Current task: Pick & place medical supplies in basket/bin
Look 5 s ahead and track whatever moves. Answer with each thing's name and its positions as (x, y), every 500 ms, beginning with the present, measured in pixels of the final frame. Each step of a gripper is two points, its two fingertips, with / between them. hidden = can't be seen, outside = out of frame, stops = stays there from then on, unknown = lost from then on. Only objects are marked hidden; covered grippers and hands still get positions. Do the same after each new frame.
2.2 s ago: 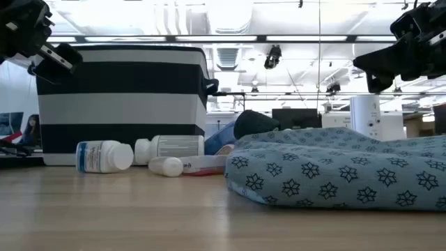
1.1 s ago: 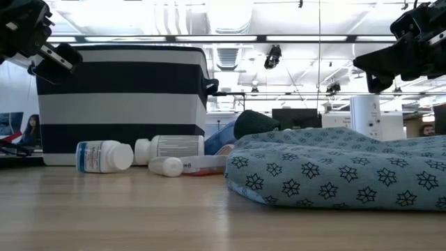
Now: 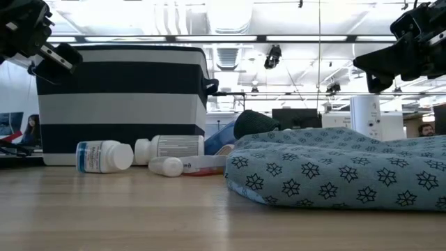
robot's right gripper: (355, 62)/(353, 63) (355, 62)/(353, 63) (355, 24)/(354, 26) (348, 27)/(347, 30) (341, 53)/(341, 56) (335, 61)/(335, 64) (315, 52)/(316, 57) (291, 99)/(298, 106) (263, 107)/(283, 123) (242, 115)/(262, 134) (227, 130)/(245, 145)

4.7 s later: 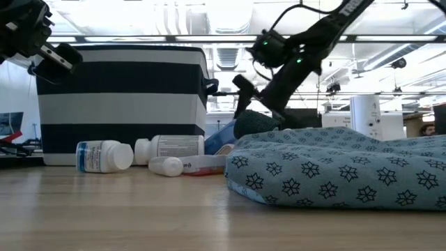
black and white striped basket: (123, 105) (123, 105) (123, 105) (123, 105) (123, 105) (124, 105) (146, 104) (162, 103) (162, 103) (162, 103) (147, 105)
folded blue cloth: (229, 138) (233, 134) (252, 80) (221, 27) (163, 31) hidden hidden hidden hidden hidden hidden
robot's left gripper: outside outside outside outside outside outside outside outside outside outside (92, 27)/(92, 27)
robot's right gripper: (232, 124)/(252, 142) (229, 129)/(241, 139) (260, 78)/(268, 85) (222, 19)/(225, 30) (165, 25)/(166, 36) (156, 56)/(159, 71) (172, 67)/(185, 85) (205, 15)/(219, 20) (233, 22)/(240, 33) (253, 68)/(249, 76) (238, 77)/(233, 79)

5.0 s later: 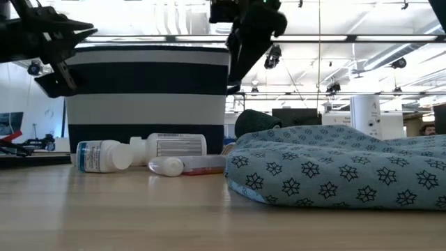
large white medicine bottle: (169, 150) (168, 150) (168, 150) (167, 150) (164, 148) (153, 109) (185, 1) hidden hidden hidden hidden
robot's left gripper: (92, 27)/(92, 27) (89, 63)/(89, 63) (84, 90)/(84, 90) (84, 98)/(84, 98) (84, 98)/(84, 98) (84, 98)/(84, 98) (84, 100)/(84, 100) (87, 100)/(87, 100) (91, 91)/(91, 91) (112, 56)/(111, 52) (101, 72)/(96, 65)
robot's right gripper: (238, 77)/(233, 79) (202, 71)/(203, 83) (160, 127)/(164, 123) (166, 144)/(171, 133) (170, 166)/(175, 153) (154, 110)/(162, 109) outside/(178, 1) (180, 61)/(192, 74) (181, 38)/(195, 49) (211, 2)/(222, 10) (231, 25)/(239, 31)

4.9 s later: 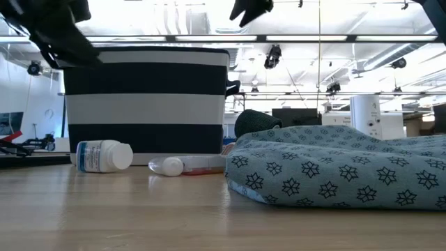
white pill bottle with blue label: (104, 156) (106, 156) (109, 156) (110, 155) (121, 155) (123, 155) (124, 156) (125, 156) (116, 156) (103, 156) (98, 157)
robot's left gripper: (103, 68)/(99, 59) (98, 114)/(90, 113) (115, 135)/(103, 140) (117, 143)/(99, 149) (125, 157)/(107, 165) (123, 157)/(107, 165) (118, 162)/(102, 170) (119, 165)/(104, 172) (114, 164)/(100, 169) (110, 138)/(104, 139) (111, 115)/(107, 115)
robot's right gripper: (231, 22)/(239, 28) (233, 27)/(241, 33) (236, 29)/(243, 34) (237, 30)/(244, 35) (236, 29)/(244, 35) (236, 29)/(244, 35) (237, 29)/(244, 35) (237, 33)/(244, 38) (234, 36)/(241, 41) (231, 20)/(238, 26) (233, 20)/(239, 26)

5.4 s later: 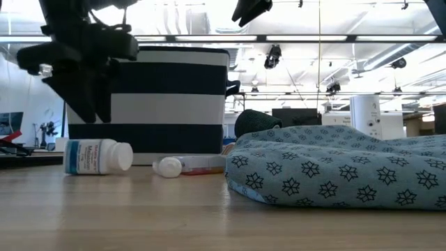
white pill bottle with blue label: (97, 157) (97, 157) (101, 145) (115, 107) hidden hidden hidden hidden hidden hidden hidden
robot's left gripper: (109, 122)/(96, 124) (102, 152)/(83, 156) (94, 164)/(84, 167) (116, 98)/(107, 95) outside (149, 48)/(155, 47) (149, 62)/(156, 63) (151, 33)/(159, 30) (157, 30)/(165, 26) stops
robot's right gripper: (233, 21)/(240, 26) (233, 21)/(239, 26) (232, 21)/(239, 26) (233, 21)/(239, 26) (252, 12)/(256, 18) (269, 17)/(278, 26) (281, 66)/(297, 69) (278, 112)/(300, 119) (288, 134)/(310, 141) (277, 137)/(297, 146) (278, 141)/(297, 148)

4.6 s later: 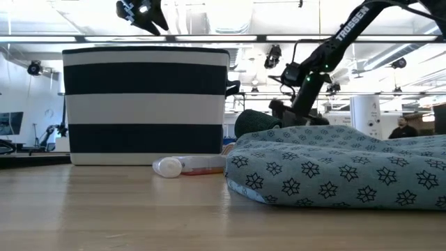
white gauze roll: (167, 167) (167, 167) (163, 167) (141, 168) (131, 169) stops
beige elastic bandage roll: (233, 154) (231, 154) (225, 154) (212, 153) (207, 153) stops
dark green bandage roll: (258, 126) (257, 126) (256, 127) (253, 129) (253, 129) (252, 129) (252, 130) (252, 130) (252, 130) (252, 130) (248, 135)
white printed packet: hidden hidden hidden hidden hidden (247, 122) (228, 133) (229, 132) (237, 136) (241, 141) (236, 144)
robot's left gripper: (158, 32)/(166, 28) (158, 33)/(166, 28) (158, 33)/(166, 28) (159, 35)/(167, 30) (159, 35)/(167, 30) (159, 34)/(167, 29) (159, 35)/(167, 30) (158, 44)/(167, 40) stops
robot's right gripper: (276, 133)/(295, 141) (275, 146)/(294, 153) (269, 148)/(287, 155) (264, 131)/(278, 146) (257, 92)/(267, 110) (254, 49)/(261, 79) (273, 78)/(283, 93) (274, 119)/(294, 135) (272, 122)/(293, 142) (270, 132)/(290, 154) (257, 145)/(275, 166)

